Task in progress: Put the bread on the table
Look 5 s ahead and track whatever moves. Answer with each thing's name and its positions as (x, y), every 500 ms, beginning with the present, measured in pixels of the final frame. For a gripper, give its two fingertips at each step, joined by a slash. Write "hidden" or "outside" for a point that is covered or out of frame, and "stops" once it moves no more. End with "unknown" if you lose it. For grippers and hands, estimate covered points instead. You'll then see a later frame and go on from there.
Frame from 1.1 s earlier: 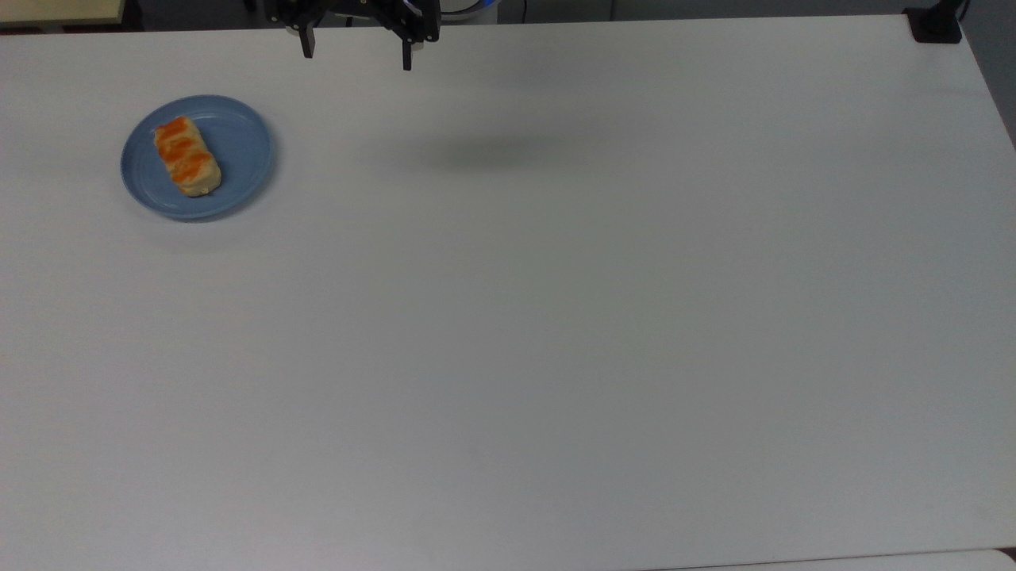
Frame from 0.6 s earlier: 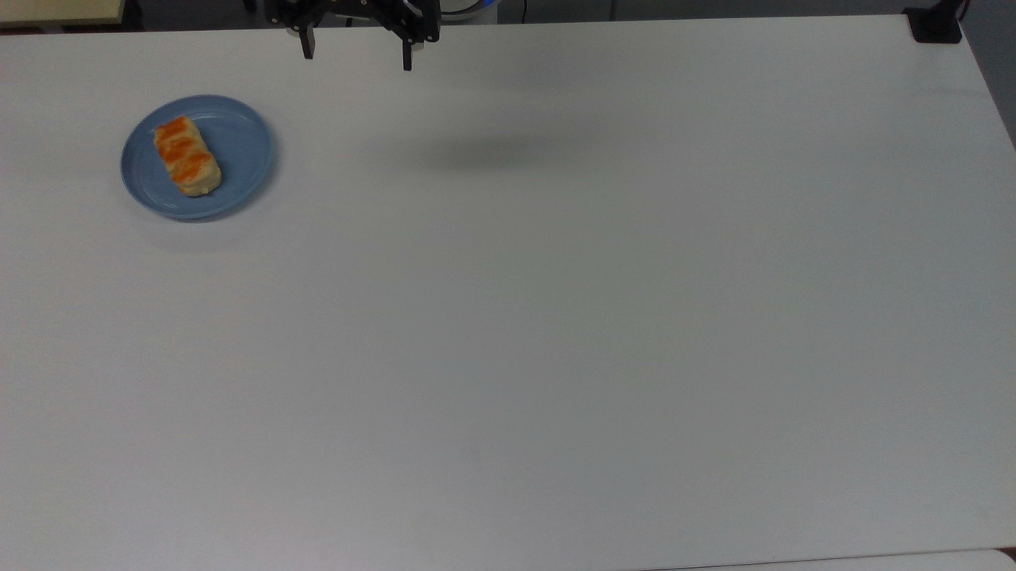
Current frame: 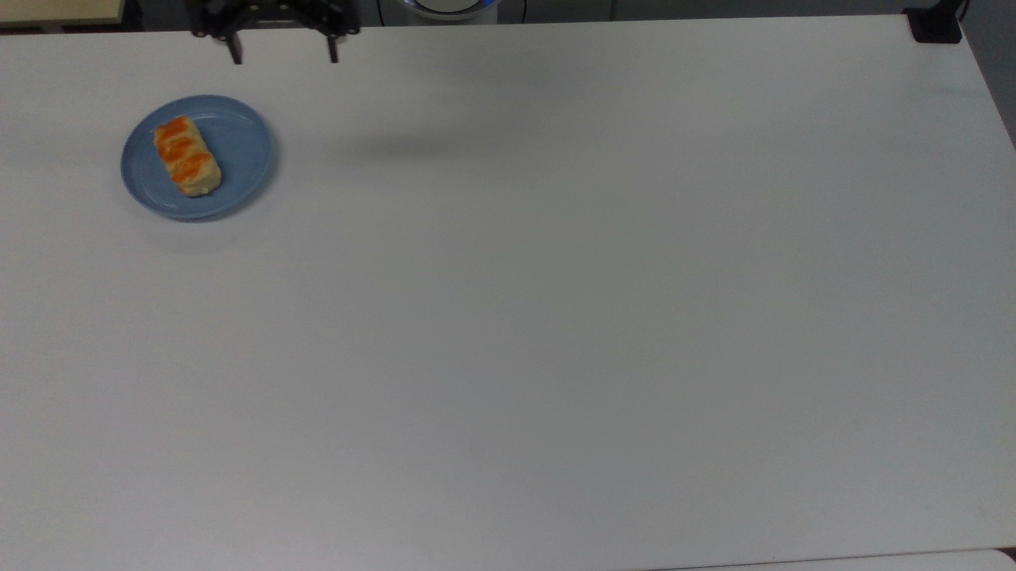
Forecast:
toasted bread loaf: (187, 157) (187, 157) (187, 157) (190, 157) (186, 159) (186, 159) (186, 160) (177, 157) (173, 203) (176, 298) (178, 306)
gripper: (239, 57)/(327, 55) (120, 85)/(200, 79) (113, 142)/(184, 132) (132, 163)/(200, 150) (128, 131)/(196, 114) (146, 155)/(206, 139) (164, 160)/(195, 152) (162, 152)/(185, 147) (157, 187)/(182, 186) (166, 287)/(193, 290) (133, 283)/(203, 292)

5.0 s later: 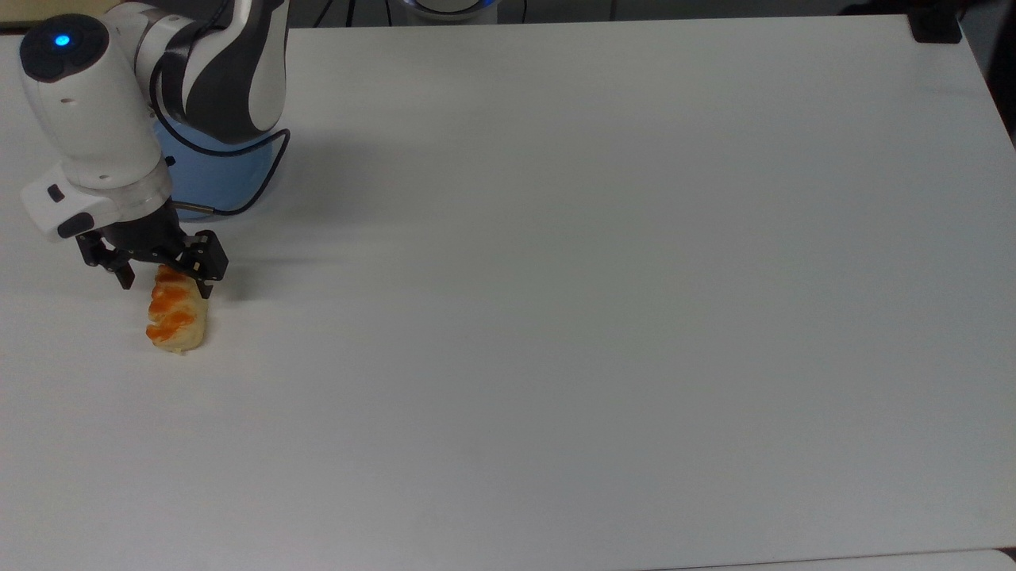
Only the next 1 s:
gripper: (133, 283)/(203, 292) (209, 244)/(290, 254) (325, 125)/(413, 134)

